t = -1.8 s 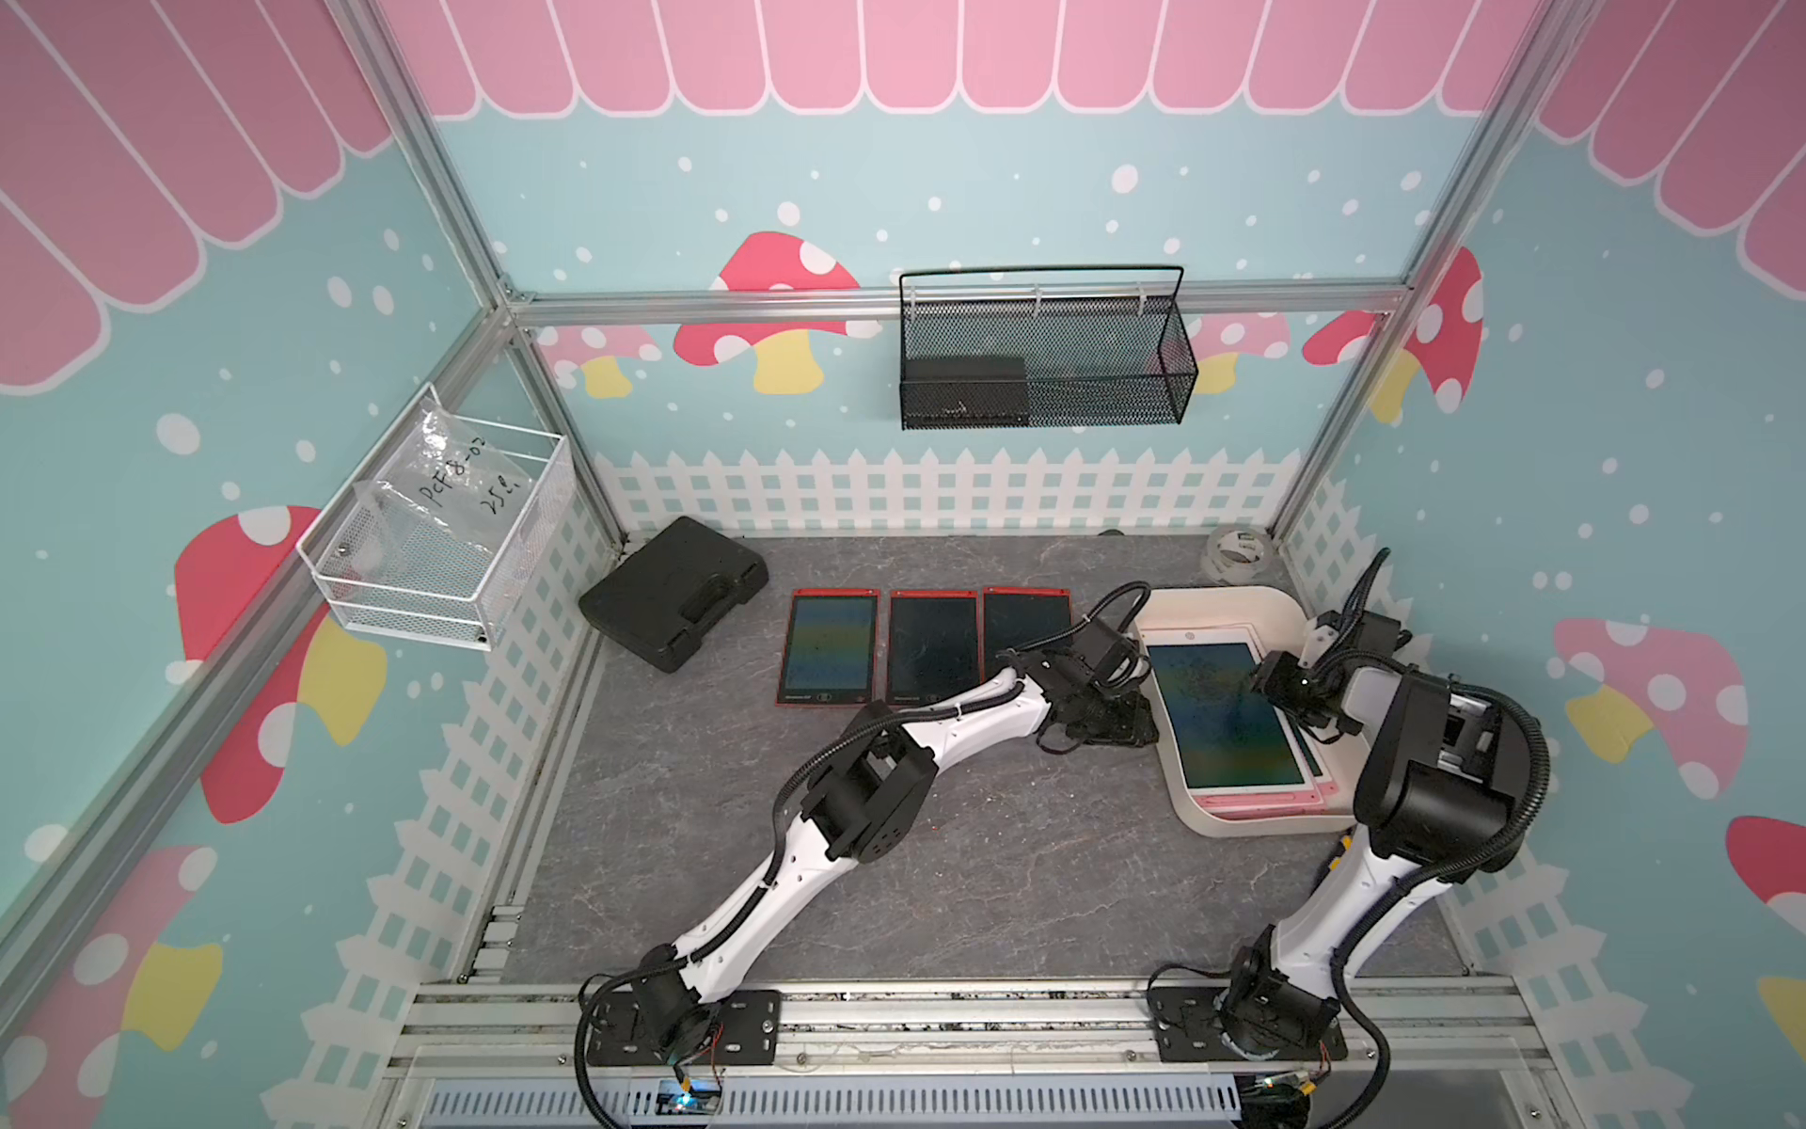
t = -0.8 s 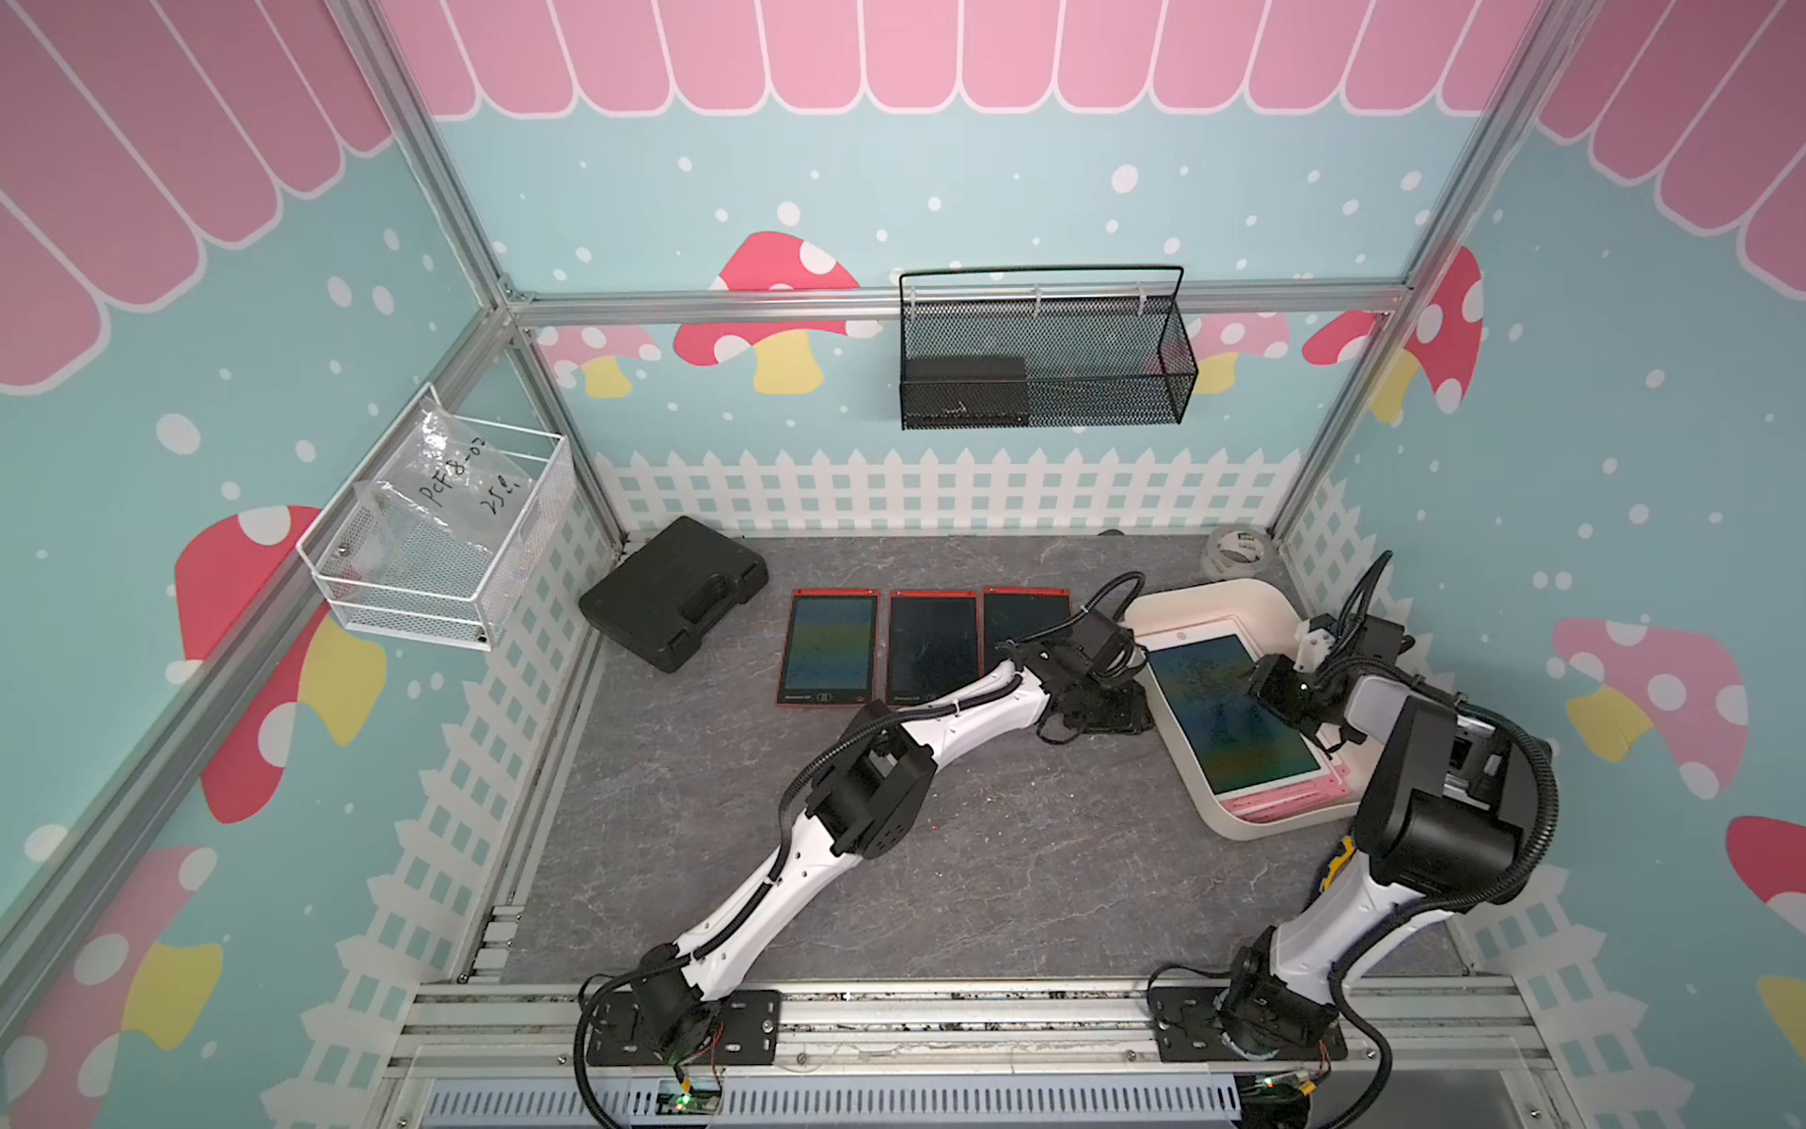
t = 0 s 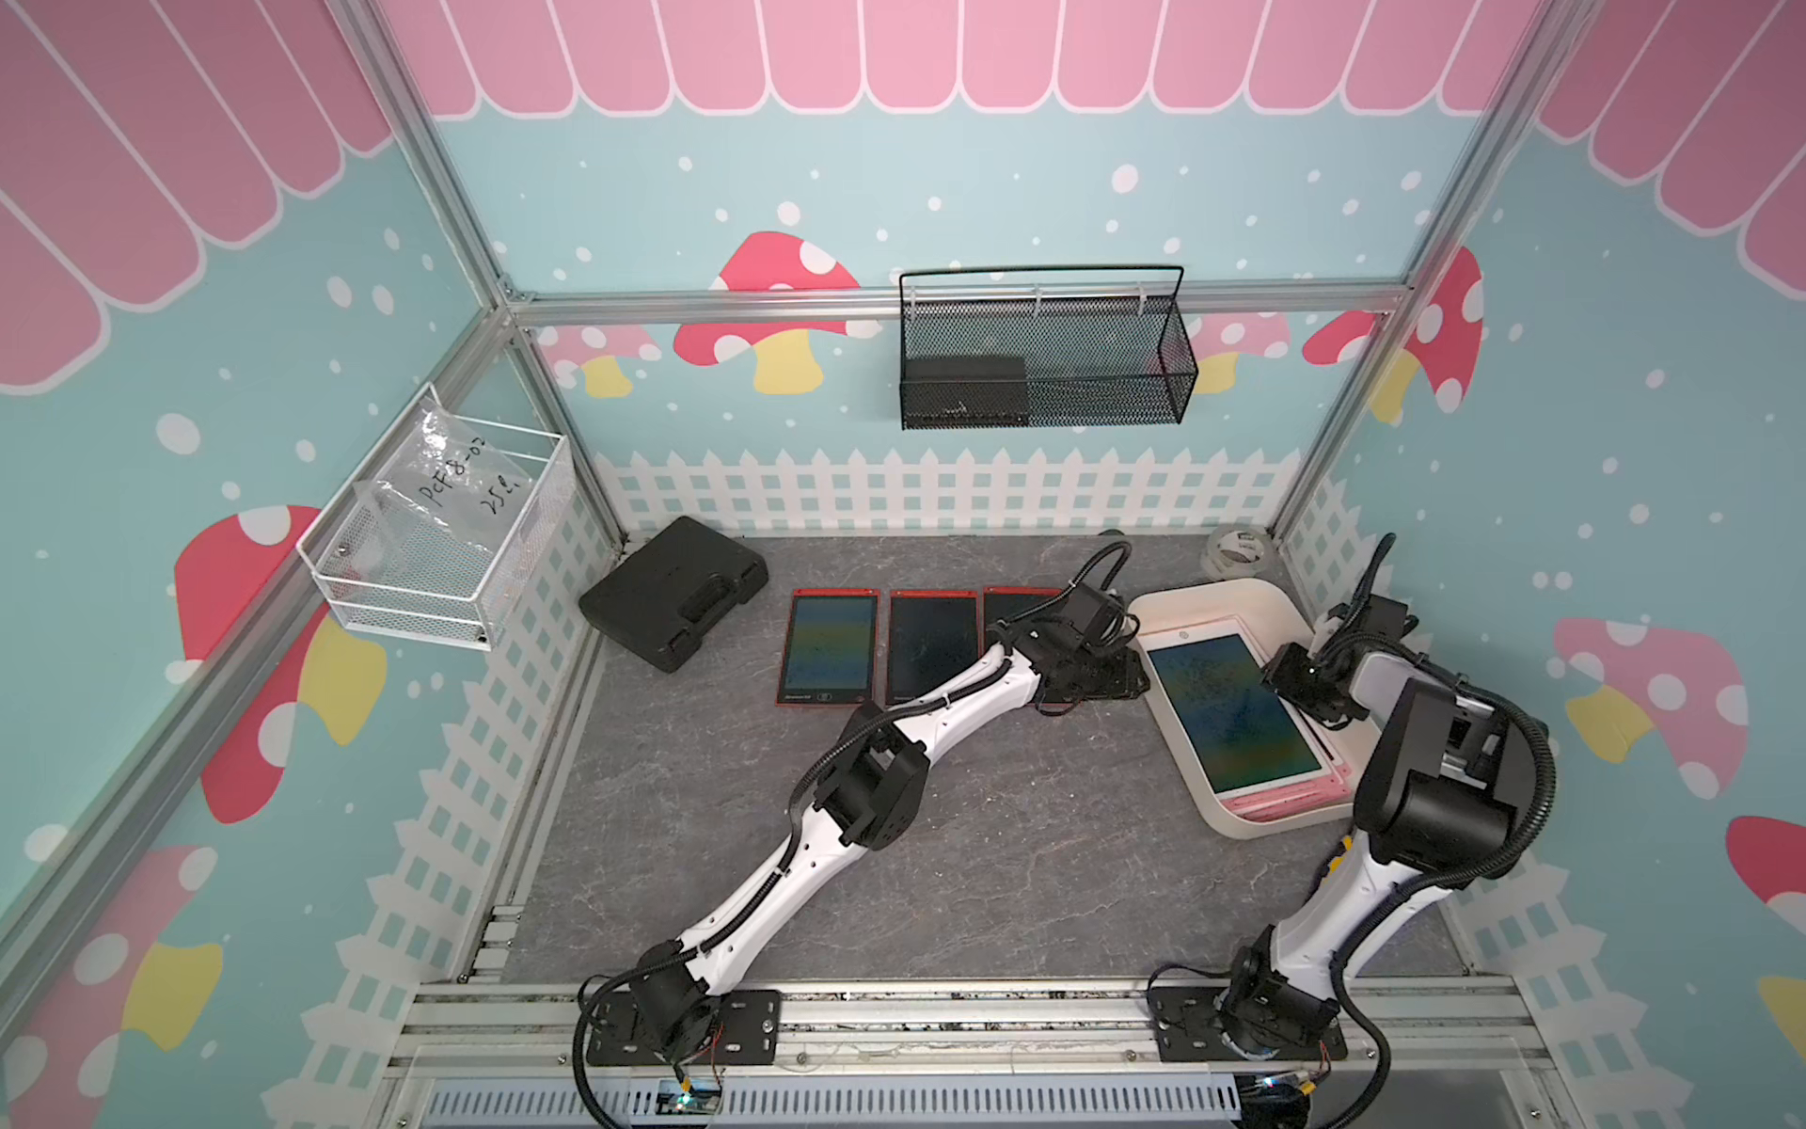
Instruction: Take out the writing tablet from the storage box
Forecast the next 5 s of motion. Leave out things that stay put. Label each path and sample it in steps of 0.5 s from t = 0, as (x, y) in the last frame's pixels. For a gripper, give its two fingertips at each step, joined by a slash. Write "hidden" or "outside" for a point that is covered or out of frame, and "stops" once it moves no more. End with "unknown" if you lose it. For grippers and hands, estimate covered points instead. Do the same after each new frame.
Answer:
white storage box: (1250, 708) (1250, 708) (1250, 708) (1250, 708) (1250, 708) (1247, 708) (1239, 708) (1233, 708) (1214, 704) stops
pink and white writing tablet: (1233, 711) (1239, 708) (1239, 708) (1239, 708) (1237, 708) (1233, 708) (1219, 708) (1208, 706) (1191, 697) stops
pink and white writing tablet: (1247, 725) (1250, 723) (1250, 723) (1250, 723) (1250, 723) (1247, 723) (1233, 720) (1225, 720) stops
robot's right gripper: (1261, 674)/(1290, 692) (1272, 687)/(1304, 705) (1277, 679)/(1311, 695) (1262, 676)/(1296, 695) (1266, 671)/(1297, 690) (1264, 686)/(1295, 706) (1250, 697)/(1278, 720) (1242, 703)/(1268, 722) (1231, 702)/(1250, 720) (1207, 692)/(1217, 707) (1204, 690)/(1219, 712)

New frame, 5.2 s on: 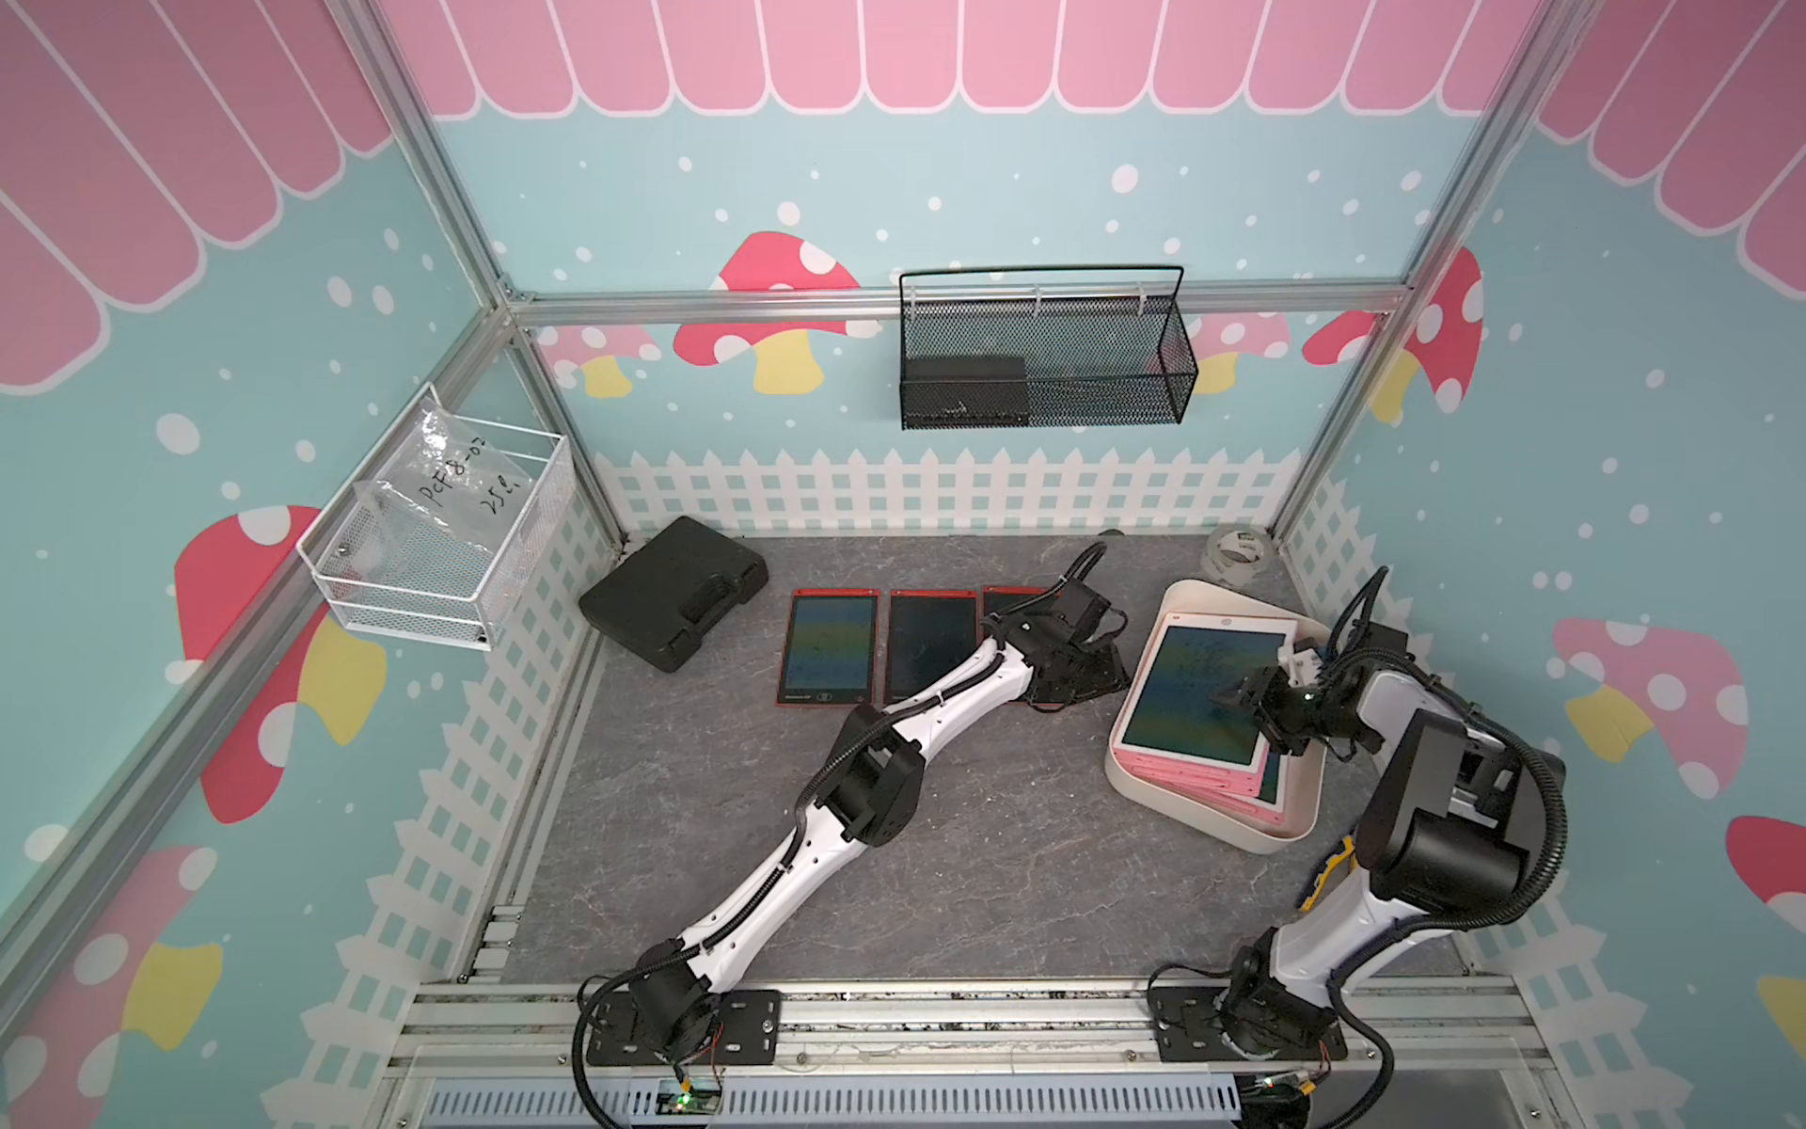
robot's right gripper: (1211, 697)/(1231, 721) (1227, 714)/(1256, 741) (1241, 718)/(1275, 746) (1253, 724)/(1290, 753) (1244, 735)/(1280, 764) (1244, 736)/(1279, 765) (1247, 742)/(1282, 771) (1243, 744)/(1276, 772) (1233, 736)/(1260, 762) (1229, 731)/(1250, 754) (1227, 718)/(1244, 739)

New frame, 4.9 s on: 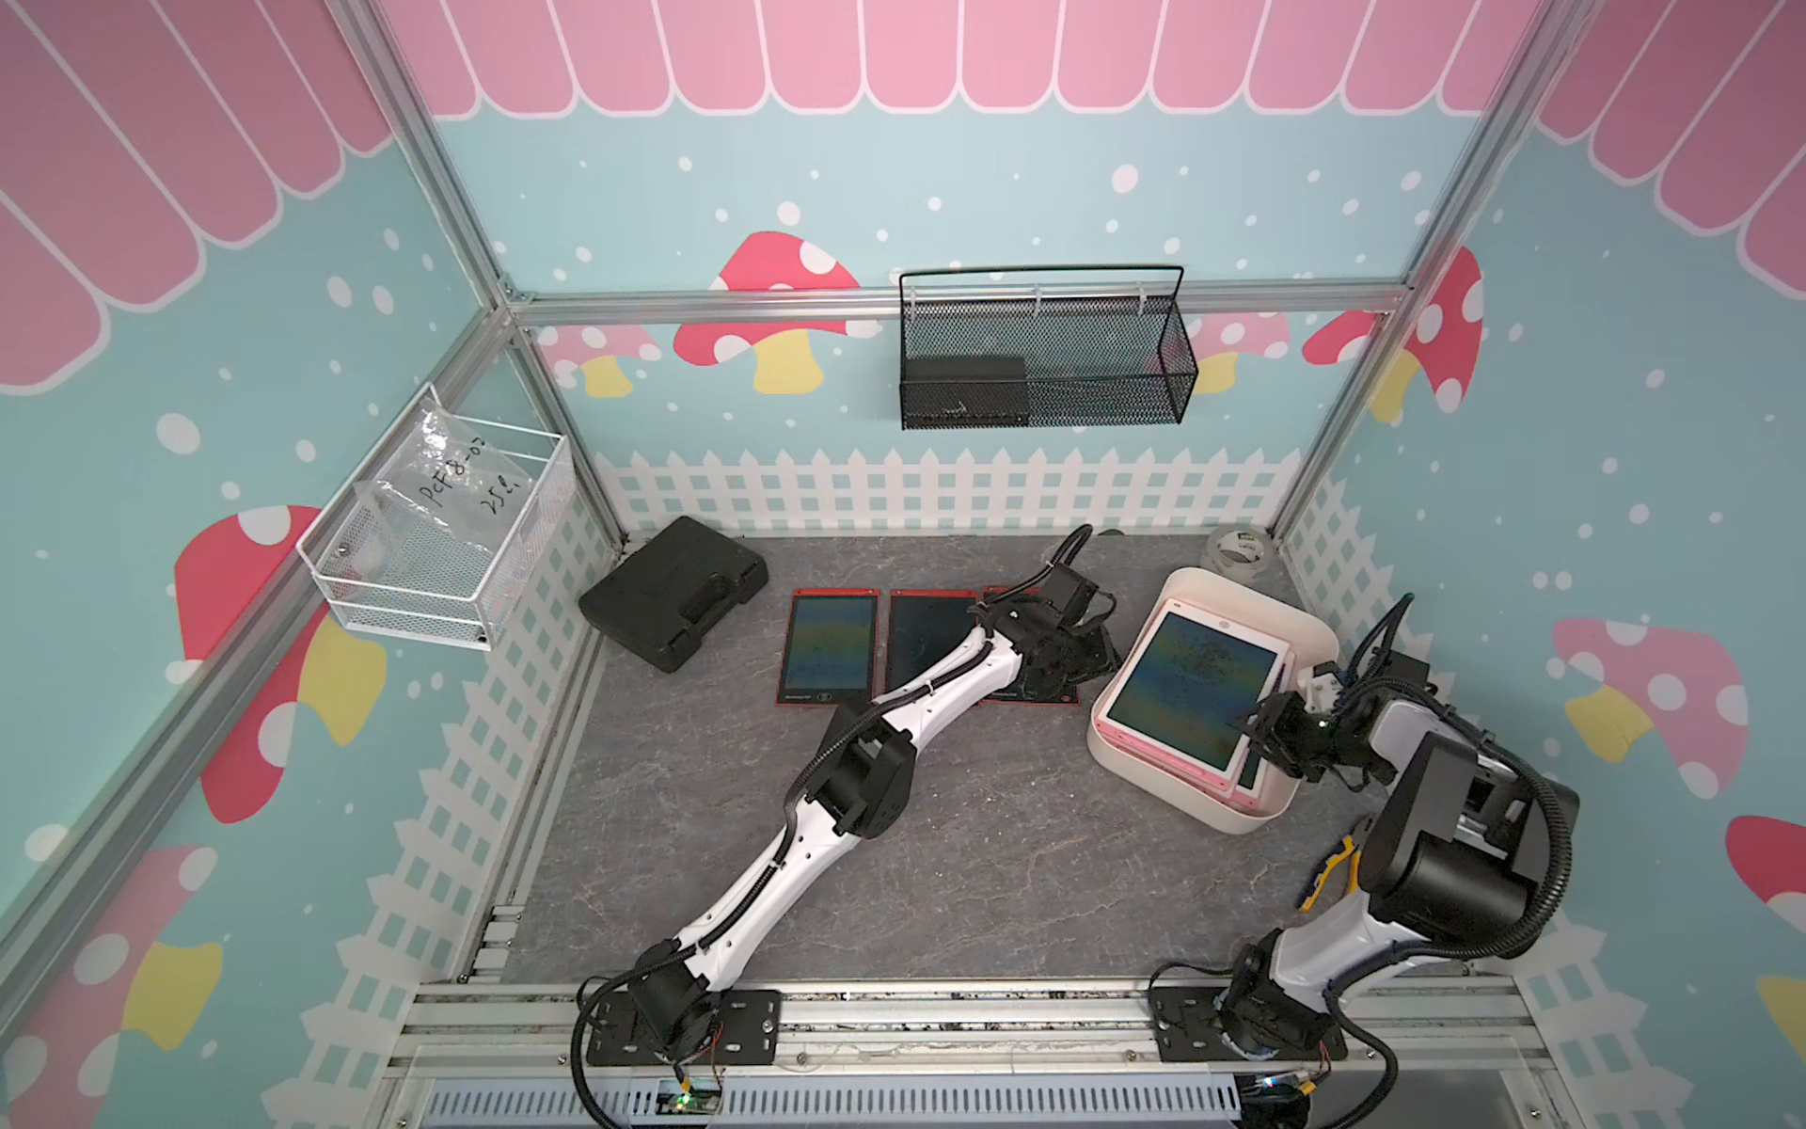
pink and white writing tablet: (1194, 692) (1208, 687) (1216, 679) (1226, 663) (1242, 638) (1196, 603) (1107, 611) (1053, 621) (1034, 624) stops
robot's left gripper: (1098, 675)/(1124, 666) (1112, 687)/(1138, 679) (1105, 691)/(1129, 684) (1089, 624)/(1115, 616) (1040, 606)/(1067, 599) (991, 586)/(1019, 577) (933, 616)/(963, 596) (939, 656)/(963, 632) (955, 646)/(973, 624) (969, 646)/(979, 631) (982, 635)/(985, 628)
robot's right gripper: (1227, 719)/(1245, 740) (1211, 709)/(1224, 727) (1216, 710)/(1219, 715) (1227, 695)/(1228, 696) (1243, 671)/(1244, 672) (1212, 636)/(1213, 637) (1121, 647)/(1121, 648) (1073, 657)/(1073, 658) (1055, 659)/(1055, 660) stops

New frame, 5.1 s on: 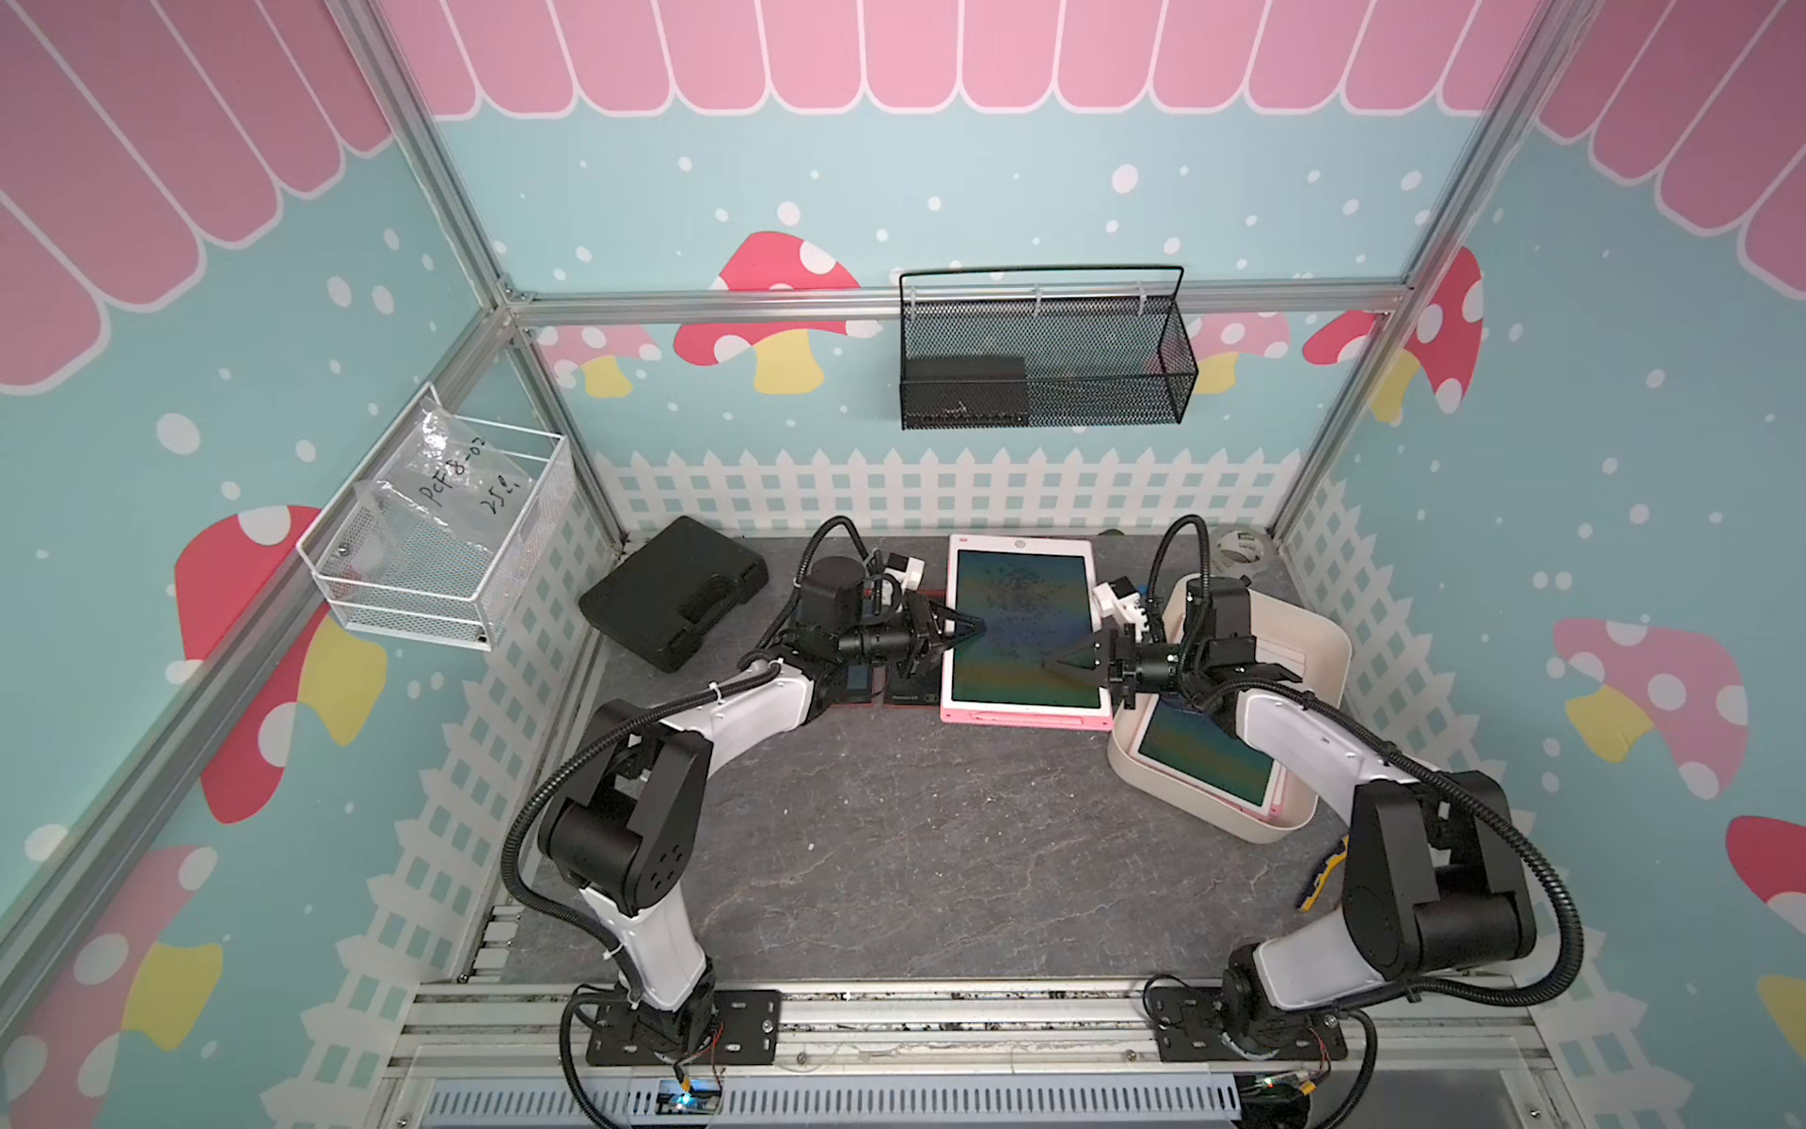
pink and white writing tablet: (1024, 632) (1021, 646) (987, 715) (994, 774) (1023, 795) (1034, 808) (1027, 820) (1028, 824) (1034, 826) stops
robot's left gripper: (982, 634)/(985, 629) (985, 642)/(986, 641) (946, 697)/(947, 695) (966, 776)/(967, 775) (993, 786)/(994, 785) (1001, 801)/(1004, 795) (986, 824)/(994, 812) (983, 836)/(995, 819) (982, 840)/(1002, 820) (973, 850)/(1007, 825) (934, 850)/(976, 830)
robot's right gripper: (1044, 660)/(1046, 670) (1060, 657)/(1064, 674) (1087, 658)/(1096, 675) (1089, 667)/(1104, 683) (1078, 669)/(1093, 683) (1067, 677)/(1084, 689) (1065, 679)/(1082, 690) (1063, 680)/(1080, 692) (1062, 675)/(1080, 688) (1064, 675)/(1083, 687) (1072, 661)/(1094, 671)

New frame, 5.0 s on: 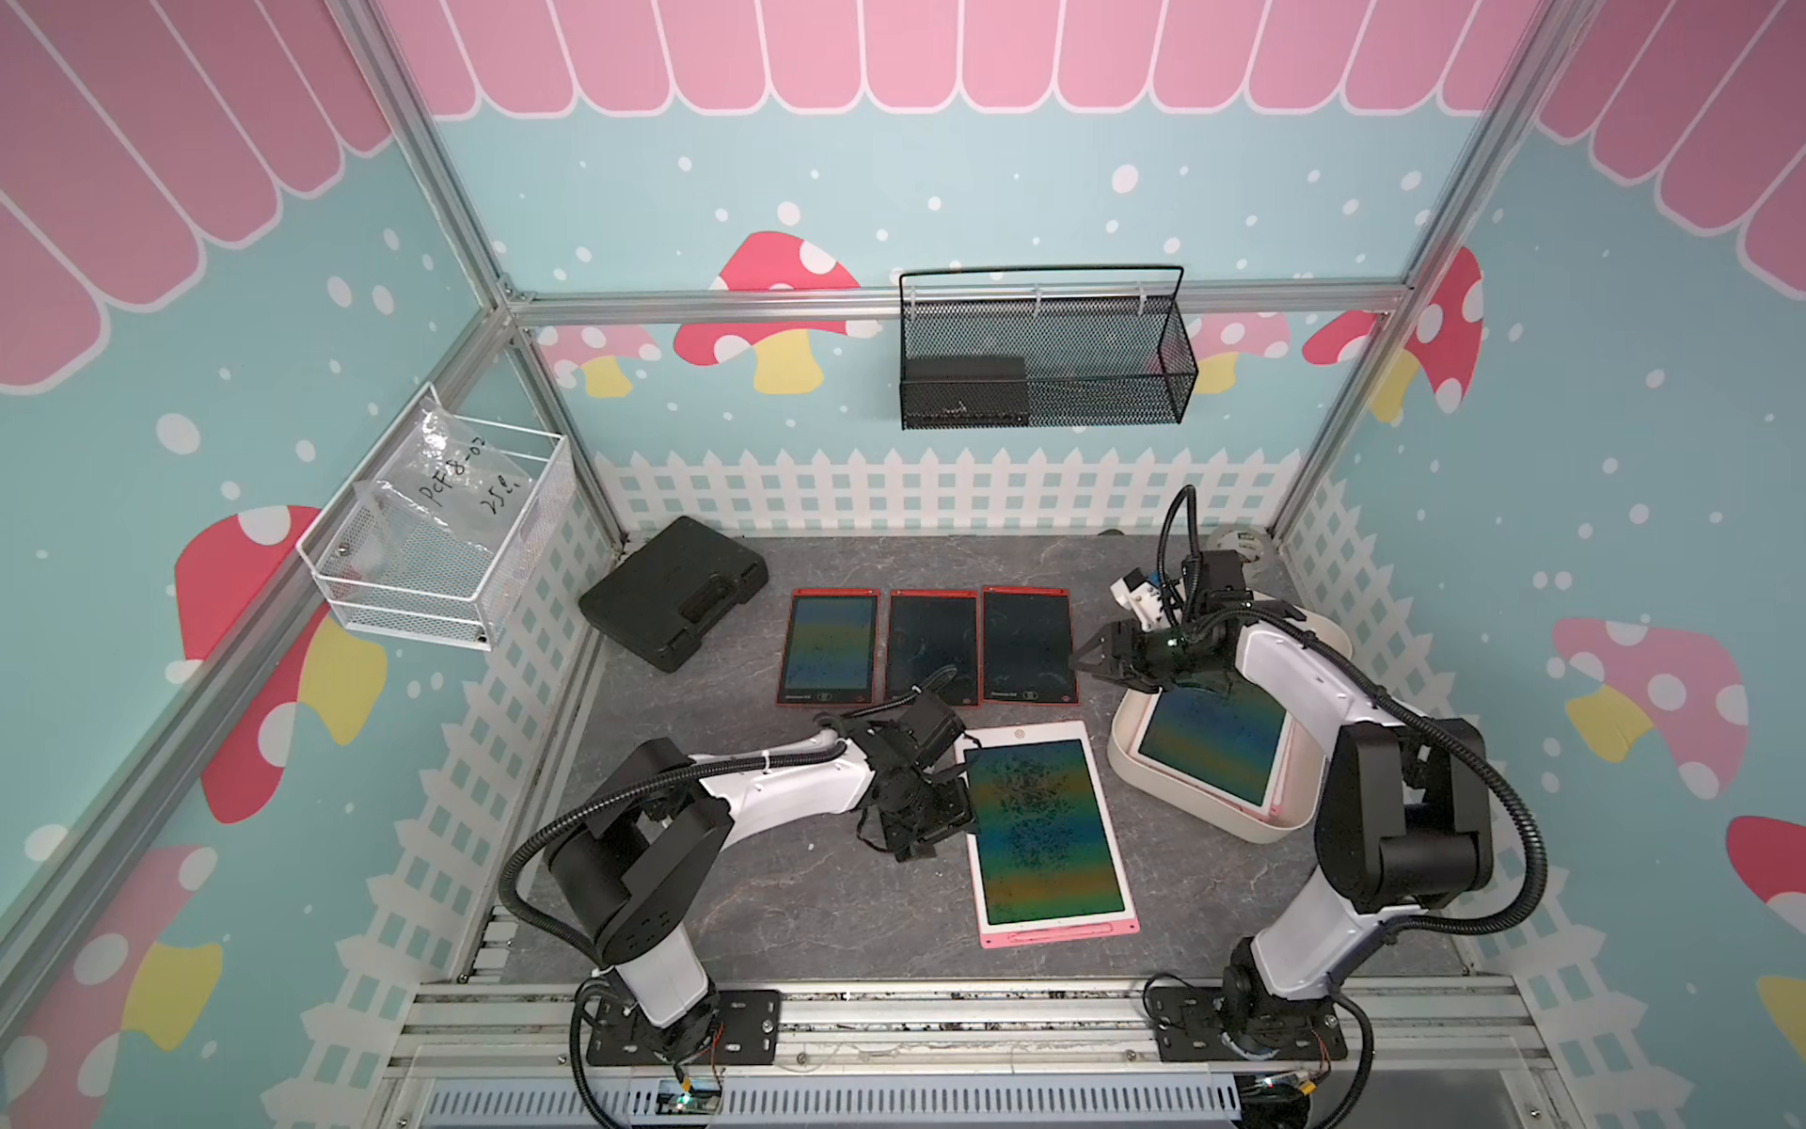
robot's left gripper: (936, 851)/(978, 831) (994, 692)/(1038, 677) (1045, 677)/(1083, 671) (1060, 695)/(1096, 689) (1078, 712)/(1113, 707) stops
robot's right gripper: (1071, 662)/(1092, 673) (1153, 628)/(1179, 643) (1229, 673)/(1259, 694) (1253, 714)/(1286, 736) (1251, 749)/(1284, 772) (1249, 758)/(1283, 781) (1262, 760)/(1298, 782) (1265, 768)/(1302, 790) (1263, 766)/(1298, 787) (1246, 755)/(1277, 775) (1226, 743)/(1251, 762)

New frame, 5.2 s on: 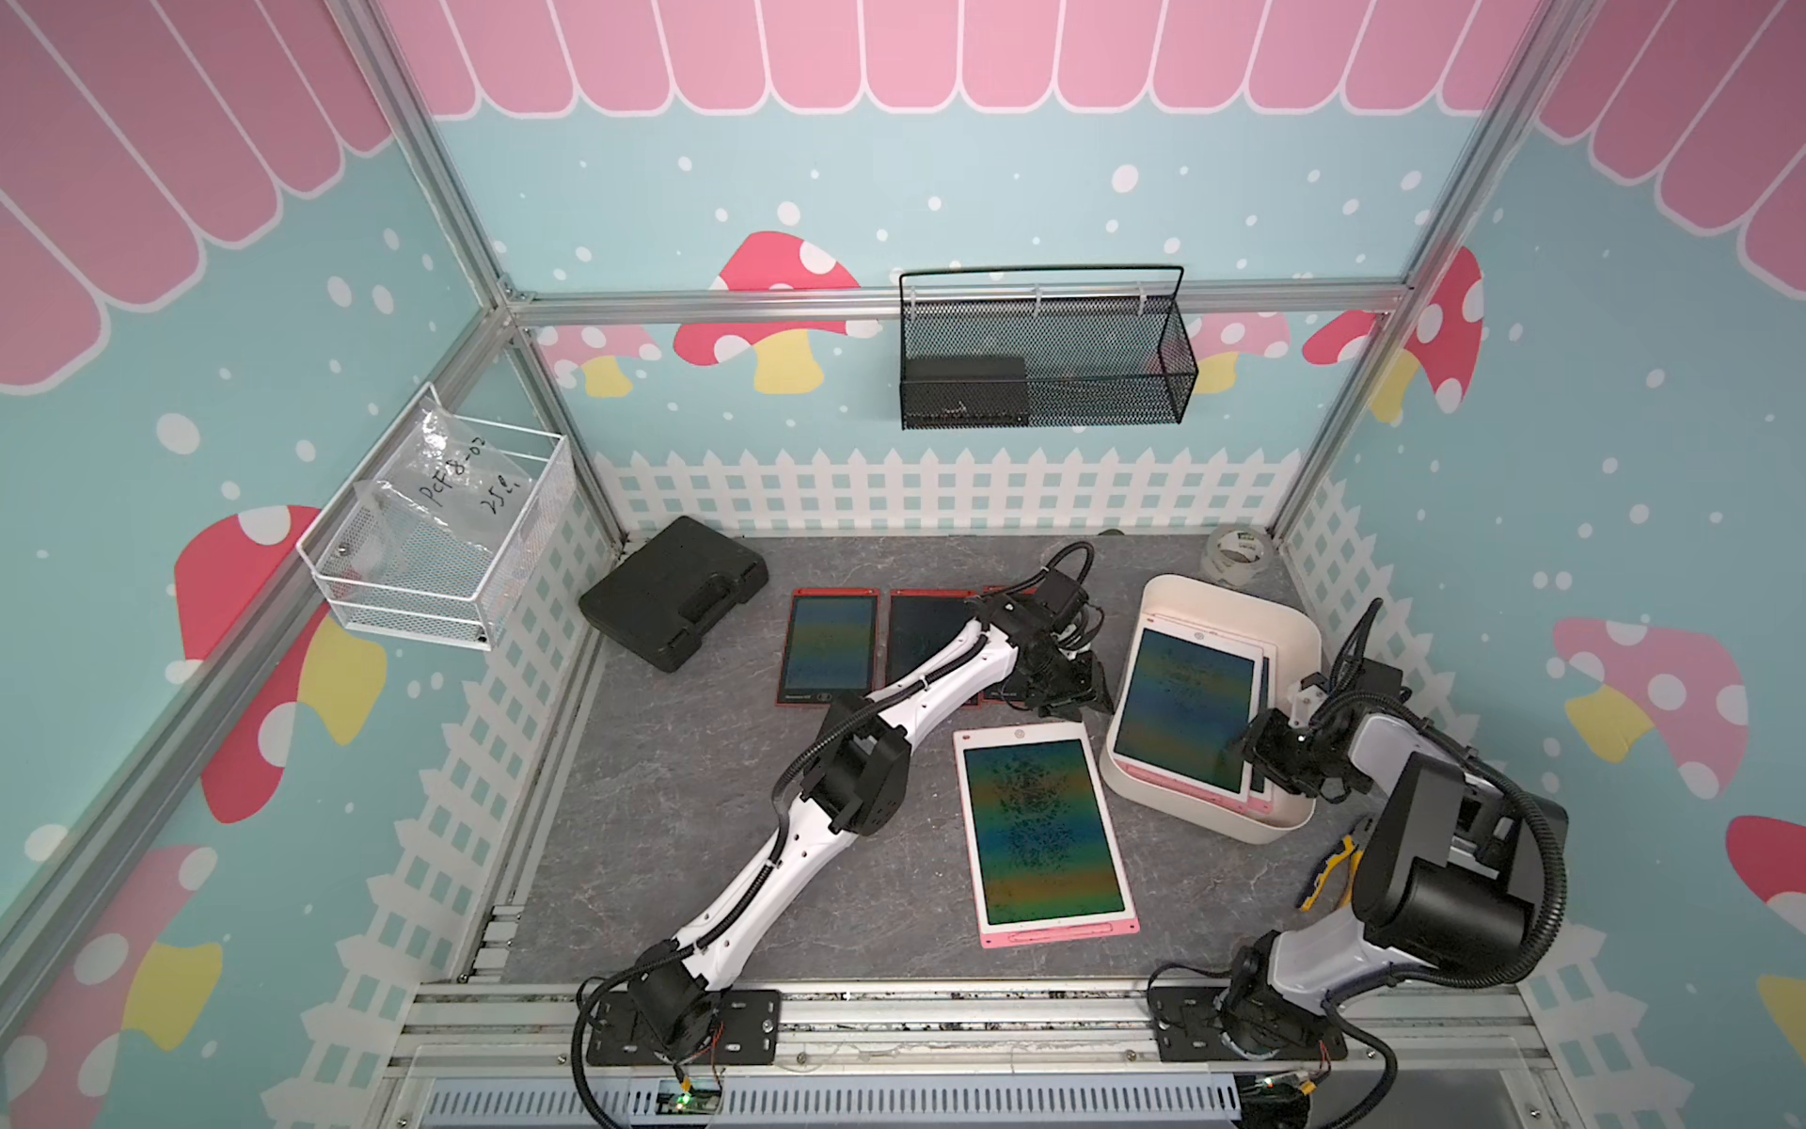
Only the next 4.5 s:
pink and white writing tablet: (1185, 706) (1184, 696) (1190, 684) (1199, 680) (1223, 675) (1241, 653) (1244, 612) (1152, 572) (1090, 570) (1064, 581)
robot's left gripper: (1084, 720)/(1114, 713) (1075, 718)/(1105, 711) (1086, 724)/(1115, 717) (1093, 721)/(1121, 713) (1096, 725)/(1123, 717) (1056, 640)/(1083, 630) (1037, 625)/(1064, 616) (982, 617)/(1012, 604) (974, 628)/(1000, 612) (978, 634)/(1002, 616)
robot's right gripper: (1225, 743)/(1248, 761) (1229, 726)/(1244, 740) (1204, 714)/(1214, 726) (1214, 719)/(1217, 723) (1238, 713)/(1239, 715) (1254, 690)/(1255, 691) (1259, 655)/(1260, 656) (1176, 614)/(1177, 615) (1124, 615)/(1124, 616) (1095, 623)/(1095, 624)

